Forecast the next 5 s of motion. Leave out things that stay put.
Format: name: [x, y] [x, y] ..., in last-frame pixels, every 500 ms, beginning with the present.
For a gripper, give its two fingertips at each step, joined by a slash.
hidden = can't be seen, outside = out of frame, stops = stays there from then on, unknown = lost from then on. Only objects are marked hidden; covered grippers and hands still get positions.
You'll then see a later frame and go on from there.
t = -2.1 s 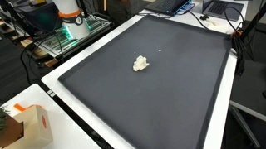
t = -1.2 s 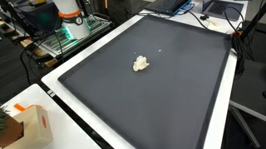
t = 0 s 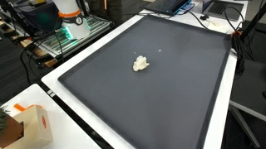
wooden stick: [105, 2] [105, 2] [106, 2] [123, 15] [140, 28] [148, 33] [155, 37] [157, 42] [158, 46] [158, 51] [156, 55]
gripper: outside outside outside [119, 2]/[122, 1] [136, 21]/[138, 20] [146, 28]/[149, 26] [150, 34]/[152, 32] [152, 38]/[154, 37] [152, 42]/[155, 41] [152, 47]/[155, 46] [151, 51]/[154, 51]

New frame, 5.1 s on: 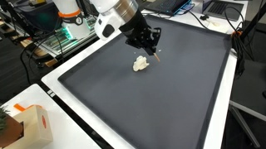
wooden stick: [156, 56] [150, 59] [142, 62] [132, 56] [124, 48] [124, 46] [119, 48] [113, 53] [111, 59] [112, 64] [114, 68]
gripper: [151, 52]/[154, 51] [146, 54]/[149, 54] [139, 56]/[142, 56] [129, 49]/[132, 49] [123, 40]/[127, 41] [125, 39]/[128, 39] [119, 40]/[122, 42] [116, 47]/[118, 49] [115, 54]/[117, 56] [116, 59]/[118, 62] [118, 63]/[120, 65]

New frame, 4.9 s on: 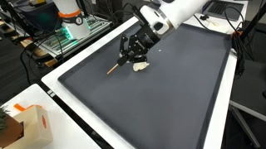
wooden stick: [113, 68] [116, 70] [116, 70] [120, 69] [124, 66] [127, 63] [132, 56] [138, 48] [141, 40] stops
gripper: [118, 62]/[120, 64] [120, 64]/[122, 66] [120, 64]/[122, 65] [123, 64]/[126, 65] [126, 62]/[129, 62] [129, 58]/[131, 58] [134, 51]/[136, 51] [138, 42]/[140, 42] [140, 33]/[143, 32] stops

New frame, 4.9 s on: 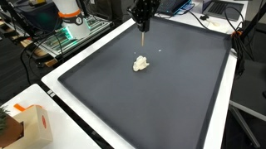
wooden stick: [143, 38] [141, 42] [142, 49] [141, 52] [141, 54] [141, 56] [143, 58] [144, 59] stops
gripper: [141, 31]/[143, 30] [140, 37]/[142, 35] [140, 43]/[142, 42] [140, 47]/[141, 46] [139, 48]/[141, 47] [140, 51]/[141, 49] [142, 53]/[143, 52] [142, 55]/[143, 53] stops

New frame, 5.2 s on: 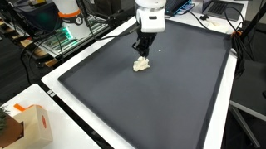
wooden stick: [145, 60] [143, 57] [142, 49] [142, 41] [141, 35] [141, 34] [143, 34] [145, 37] [148, 41] hidden hidden
gripper: [142, 56]/[143, 55] [142, 52]/[143, 51] [141, 44]/[143, 43] [140, 35]/[142, 34] [139, 28]/[141, 27] [139, 27]/[140, 25] [142, 28]/[143, 27] [144, 32]/[145, 29] [146, 38]/[146, 35] [148, 41]/[148, 39] [149, 43]/[149, 41]

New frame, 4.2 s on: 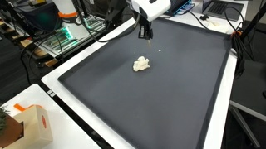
wooden stick: [149, 42] hidden hidden hidden hidden hidden hidden [157, 26] [156, 24] [154, 21] [149, 24]
gripper: [147, 39]/[147, 37] [149, 42]/[149, 40] [148, 43]/[149, 41] [148, 43]/[149, 40] [149, 42]/[150, 40] [149, 42]/[150, 40] [151, 40]/[153, 37] [153, 30]/[154, 27] [153, 20]/[155, 18] [152, 16]/[154, 14] [146, 18]/[149, 17]

